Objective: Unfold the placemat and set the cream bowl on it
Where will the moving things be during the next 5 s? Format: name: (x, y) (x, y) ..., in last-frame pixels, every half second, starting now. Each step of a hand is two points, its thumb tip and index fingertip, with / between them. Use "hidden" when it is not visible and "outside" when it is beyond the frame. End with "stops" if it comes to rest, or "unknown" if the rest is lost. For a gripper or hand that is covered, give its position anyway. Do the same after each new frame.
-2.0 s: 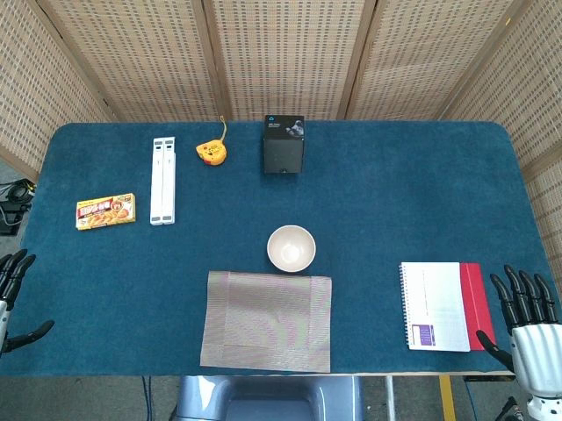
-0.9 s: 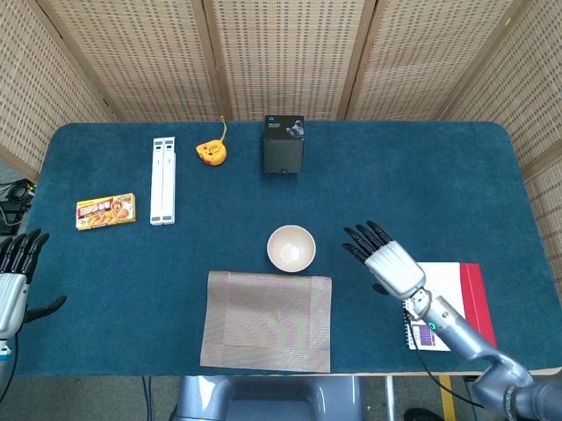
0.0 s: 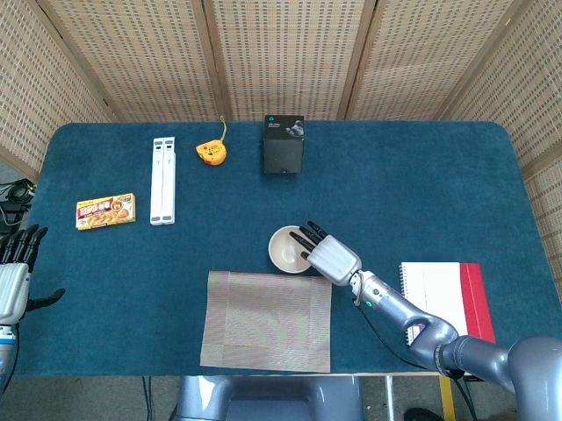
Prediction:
cream bowl: (292, 249) (292, 240) (356, 200) (413, 206) (416, 226) stops
left robot hand: (63, 290)/(47, 228) (64, 289)/(47, 228) (68, 292)/(52, 230) (72, 294)/(58, 232) (77, 294)/(64, 232) (114, 303)/(117, 248) (174, 342)/(204, 316) (186, 359)/(219, 344) (198, 361)/(230, 351) (206, 361)/(236, 353) (215, 357)/(239, 349)
right robot hand: (318, 269)/(302, 254) (313, 254)/(300, 242) (375, 221)/(368, 204) (426, 228)/(419, 205) (428, 251)/(413, 203) (445, 271)/(440, 213) (461, 292)/(466, 235) (466, 290)/(471, 233) stops

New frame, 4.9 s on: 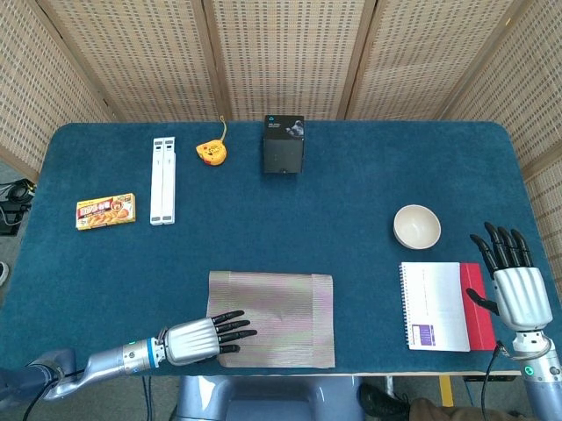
brown woven placemat: (270, 320) (270, 319) (272, 317) (268, 312) (264, 275) stops
left robot hand: (213, 358)/(240, 349) (221, 356)/(234, 349) (227, 350)/(240, 340) (245, 254)/(252, 241) (208, 200)/(212, 188) (190, 199)/(185, 150) (138, 226)/(127, 164) (109, 248)/(97, 184) (100, 256)/(88, 192) stops
right robot hand: (467, 289)/(471, 235) (466, 290)/(471, 236) (466, 290)/(471, 236) (464, 292)/(468, 238) (463, 292)/(464, 241) (454, 298)/(450, 248) (411, 320)/(383, 281) (356, 339)/(328, 316) (327, 346)/(303, 330) (320, 341)/(294, 325) (316, 338)/(289, 320)

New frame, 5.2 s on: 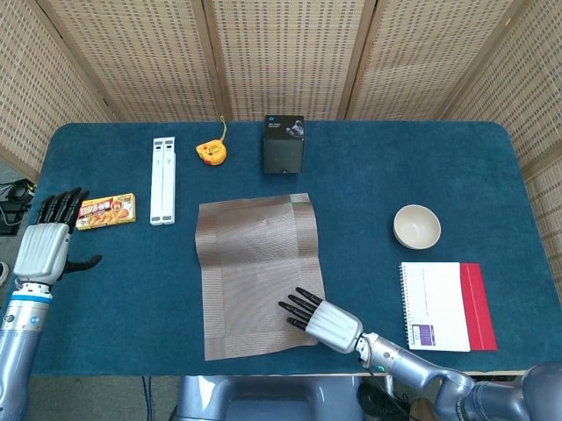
brown woven placemat: (262, 275) (266, 280) (301, 280) (327, 274) (330, 272) (330, 272) (330, 272) (330, 272) (332, 272) stops
left robot hand: (101, 257)/(89, 191) (101, 257)/(89, 192) (103, 258)/(92, 193) (106, 260)/(96, 195) (122, 262)/(121, 200) (173, 271)/(196, 221) (213, 282)/(251, 246) (227, 283)/(265, 253) (234, 280)/(271, 252) (239, 278)/(274, 252) (242, 277)/(272, 254)
right robot hand: (314, 338)/(288, 320) (319, 335)/(302, 321) (358, 301)/(335, 286) (404, 257)/(351, 243) (445, 255)/(405, 217) (458, 276)/(452, 220) (456, 284)/(461, 228) stops

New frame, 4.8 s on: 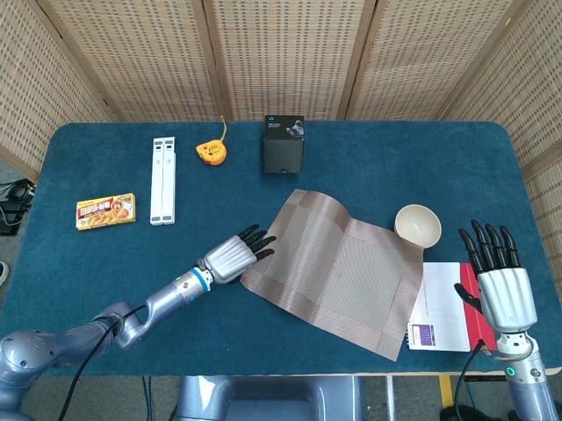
brown woven placemat: (335, 272) (335, 272) (337, 272) (337, 272) (336, 273) (320, 277) (301, 289) (283, 298) (274, 303) (263, 308) (259, 311)
left robot hand: (241, 277)/(274, 252) (243, 276)/(270, 257) (250, 276)/(266, 267) (251, 276)/(264, 268) (247, 276)/(259, 265) (226, 292)/(238, 283) (209, 324)/(222, 316) (195, 342)/(209, 334) (185, 350)/(199, 341) (173, 354)/(187, 345) (161, 358)/(187, 340)
right robot hand: (455, 285)/(460, 230) (455, 286)/(459, 231) (454, 286)/(458, 232) (454, 286)/(458, 232) (453, 287)/(458, 232) (451, 290)/(457, 235) (449, 292)/(453, 239) stops

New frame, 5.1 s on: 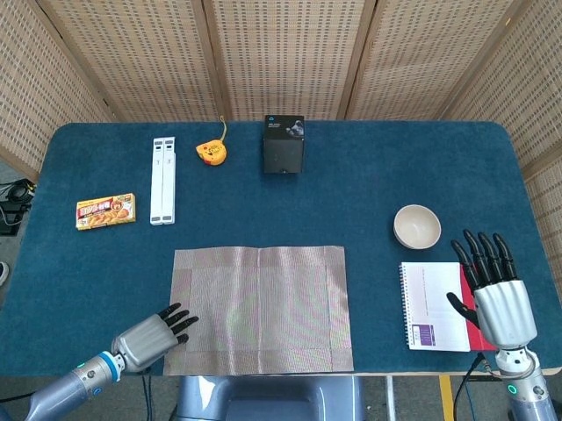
cream bowl: (417, 227) (417, 227) (417, 227) (417, 227) (416, 227) (412, 224) (370, 242) (305, 277) (264, 306) (258, 313) (261, 311)
left robot hand: (160, 359)/(187, 339) (138, 292)/(156, 233) (102, 266)/(98, 200) (100, 262)/(93, 196) (100, 262)/(92, 196) (102, 263)/(94, 197) (103, 264)/(96, 197) (102, 262)/(94, 196) (100, 260)/(92, 193) (98, 260)/(87, 193) (95, 259)/(84, 191)
right robot hand: (448, 294)/(452, 241) (447, 293)/(451, 238) (436, 280)/(432, 224) (428, 268)/(425, 225) (421, 261)/(417, 236) (415, 255)/(411, 240) (375, 270)/(371, 259) (317, 301)/(305, 289) (280, 326)/(263, 313) (273, 333)/(256, 320) (272, 332)/(238, 311)

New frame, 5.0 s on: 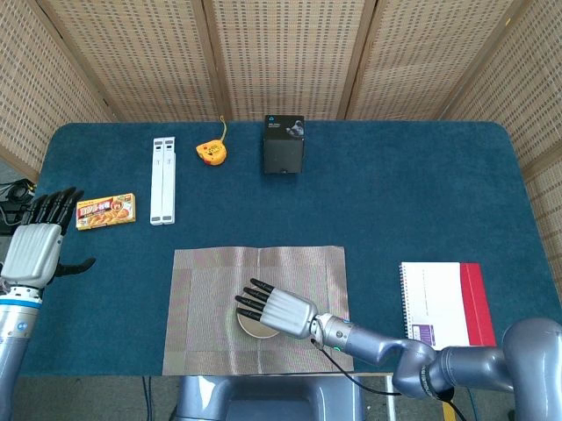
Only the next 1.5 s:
left robot hand: (95, 259)/(83, 191) (97, 263)/(87, 196) (93, 278)/(85, 212) (83, 293)/(74, 229)
right robot hand: (272, 332)/(237, 310) (331, 302)/(298, 275) (409, 278)/(388, 235) (443, 290)/(437, 235)

